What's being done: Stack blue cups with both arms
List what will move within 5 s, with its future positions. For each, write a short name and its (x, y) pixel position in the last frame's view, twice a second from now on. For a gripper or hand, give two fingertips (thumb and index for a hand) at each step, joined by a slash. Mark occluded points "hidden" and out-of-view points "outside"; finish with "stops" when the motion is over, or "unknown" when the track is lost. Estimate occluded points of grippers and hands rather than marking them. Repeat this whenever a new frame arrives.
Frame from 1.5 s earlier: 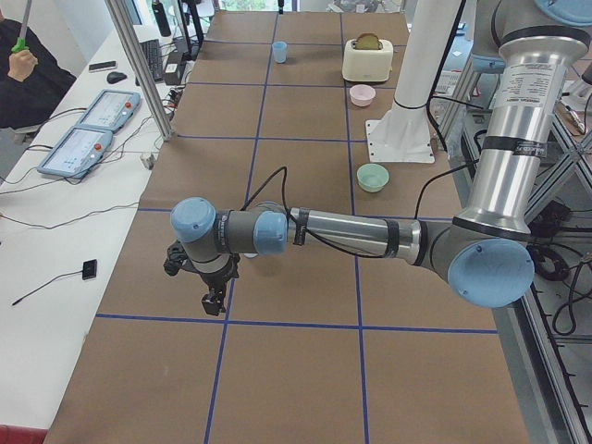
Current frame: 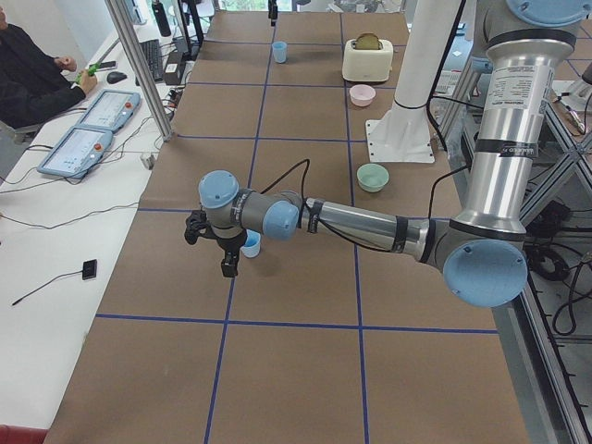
light blue cup: (251, 243) (251, 243) (251, 243) (251, 243) (251, 243) (251, 243) (251, 243) (251, 243) (251, 242) (252, 234) (253, 226)
hand on the left: (71, 67)/(76, 68) (75, 67)/(79, 67) (78, 67)/(83, 66) (81, 68)/(86, 66) (82, 70)/(88, 68) (85, 68)/(91, 65) (88, 66)/(95, 62) stops
robot's left gripper: (234, 274)/(241, 246) (242, 261)/(247, 235) (240, 254)/(245, 229) (241, 255)/(246, 230) (242, 261)/(247, 236) (244, 260)/(249, 236) (245, 260)/(249, 236) (246, 260)/(250, 238) (250, 256)/(254, 242) (253, 248)/(253, 247) (250, 234)/(250, 233)
robot's right gripper: (274, 26)/(272, 19) (276, 35)/(272, 28) (274, 37)/(271, 30) (275, 39)/(272, 32) (276, 39)/(273, 32) (276, 40)/(273, 33) (277, 43)/(273, 36) stops

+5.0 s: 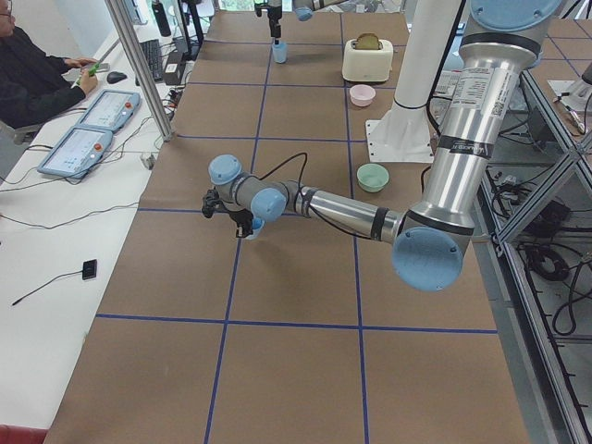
light blue cup: (253, 226) (252, 189) (251, 153) (249, 131) (257, 127) (266, 128) (273, 129) stops
robot's left gripper: (250, 233)/(250, 232) (244, 190)/(244, 190) (252, 155)/(252, 155) (250, 132)/(250, 132) (256, 131)/(256, 130) (268, 131)/(268, 131) (274, 133)/(274, 133) (275, 134)/(275, 134) (274, 135)/(275, 131) (270, 136)/(272, 123) (254, 134)/(256, 117)

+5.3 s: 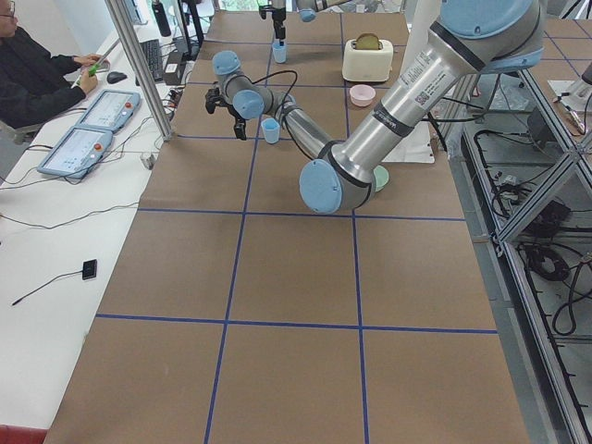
light blue cup: (279, 52) (279, 52) (278, 52) (269, 50) (263, 52) (265, 65) (271, 84) (272, 96) (271, 106) (271, 115) (270, 116)
robot's left gripper: (244, 140)/(247, 121) (234, 149)/(238, 130) (229, 157)/(233, 136) (222, 169)/(227, 148) (210, 206)/(220, 183) (208, 245)/(221, 222) (210, 266)/(224, 241) (211, 273)/(225, 248) stops
robot's right gripper: (283, 45)/(279, 39) (281, 47)/(279, 44) (277, 46)/(277, 46) (270, 45)/(270, 45) (261, 43)/(261, 43) (265, 60)/(265, 60) (270, 78)/(270, 78) (278, 93)/(278, 92) (275, 103)/(275, 103) (271, 107)/(271, 106) (270, 107)/(269, 107)

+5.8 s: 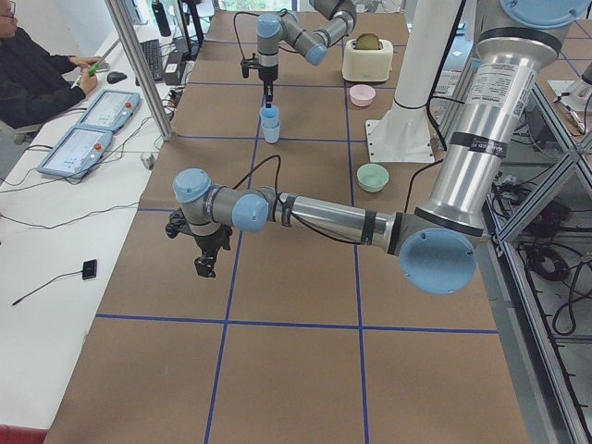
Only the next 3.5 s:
hand on the left: (92, 64)/(102, 59) (88, 64)/(96, 61) (83, 65)/(89, 62) (80, 66)/(85, 63) outside outside outside outside
robot's left gripper: (213, 275)/(227, 251) (213, 275)/(227, 251) (211, 275)/(225, 250) (206, 277)/(220, 251) (204, 295)/(220, 267) (205, 310)/(221, 280) (211, 322)/(227, 290) (221, 331)/(235, 298)
robot's right gripper: (269, 108)/(269, 107) (271, 111)/(269, 104) (262, 105)/(261, 94) (245, 83)/(244, 73) (241, 52)/(241, 43) (250, 25)/(250, 16) (269, 4)/outside (289, 4)/outside

